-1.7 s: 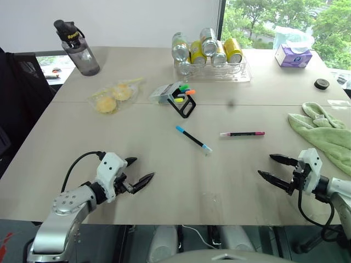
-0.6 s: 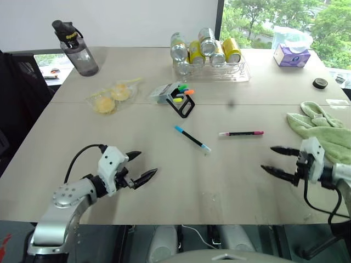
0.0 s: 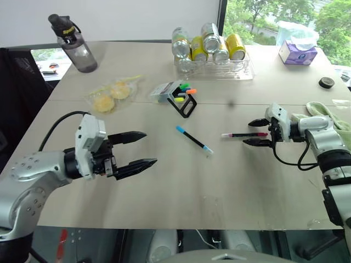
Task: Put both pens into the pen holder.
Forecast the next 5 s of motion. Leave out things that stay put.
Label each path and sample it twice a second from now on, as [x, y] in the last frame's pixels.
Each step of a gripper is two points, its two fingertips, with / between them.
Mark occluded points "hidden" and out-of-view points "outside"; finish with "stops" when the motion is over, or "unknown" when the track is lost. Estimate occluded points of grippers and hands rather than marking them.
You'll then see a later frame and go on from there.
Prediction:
black pen with pink ends: [242, 134] [248, 135] [234, 126] [205, 111] [191, 105] [182, 91] [192, 83] [191, 89] [180, 92] hidden hidden
left gripper: [146, 135]/[157, 159] [152, 123]/[165, 144] [169, 105]/[183, 119] [195, 93]/[205, 96] [194, 94]/[200, 96] [189, 82]/[195, 85] [204, 75]/[210, 80] [200, 81]/[204, 85] [189, 84]/[193, 87] [184, 75]/[193, 91] [182, 68]/[194, 92]
right gripper: [248, 124]/[242, 141] [251, 132]/[248, 140] [236, 128]/[234, 132] [209, 114]/[206, 119] [210, 119]/[206, 125] [235, 120]/[227, 131] [263, 109]/[255, 121] [274, 104]/[267, 117] [279, 104]/[272, 116] [280, 103]/[273, 116] [274, 105]/[267, 118]

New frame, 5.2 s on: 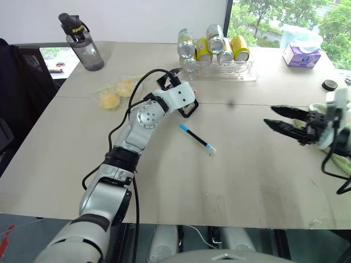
black pen with blue ends: [194, 139] [194, 139] [196, 140] [195, 140] [194, 141] [193, 141] [192, 142] [192, 130] [182, 113] [180, 108] [184, 104]
left gripper: [182, 68]/[194, 91] [163, 81]/[180, 101] [151, 125]/[164, 146] [153, 130]/[164, 152] [154, 127]/[166, 147] [151, 126]/[164, 144] [150, 126]/[163, 144] [151, 117]/[166, 134] [171, 99]/[186, 106] [185, 95]/[191, 98] [193, 92]/[197, 95]
right gripper: [270, 107]/[263, 119] [214, 131]/[208, 144] [207, 141]/[201, 150] [207, 144]/[203, 149] [212, 145]/[208, 149] [211, 147]/[208, 152] [203, 145]/[201, 149] [202, 135]/[200, 139] [194, 122]/[191, 126] [197, 117]/[190, 125] [218, 113]/[207, 125]

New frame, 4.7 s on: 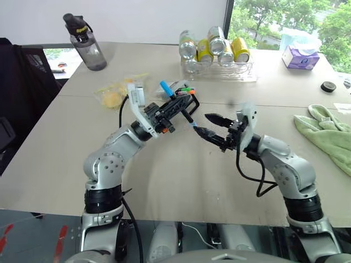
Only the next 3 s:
black pen with blue ends: [180, 107] [186, 102] [192, 97] [194, 93] [186, 92] [180, 90] [179, 90]
left gripper: [188, 94]/[193, 98] [196, 91]/[200, 94] [203, 87]/[207, 90] [206, 85]/[209, 89] [200, 78]/[206, 92] [190, 74]/[202, 95] [172, 80]/[196, 96]
right gripper: [205, 115]/[193, 127] [227, 112]/[216, 124] [248, 110]/[239, 122] [266, 107]/[258, 121] [266, 106]/[258, 119] [265, 110]/[256, 123] [259, 129]/[250, 141]

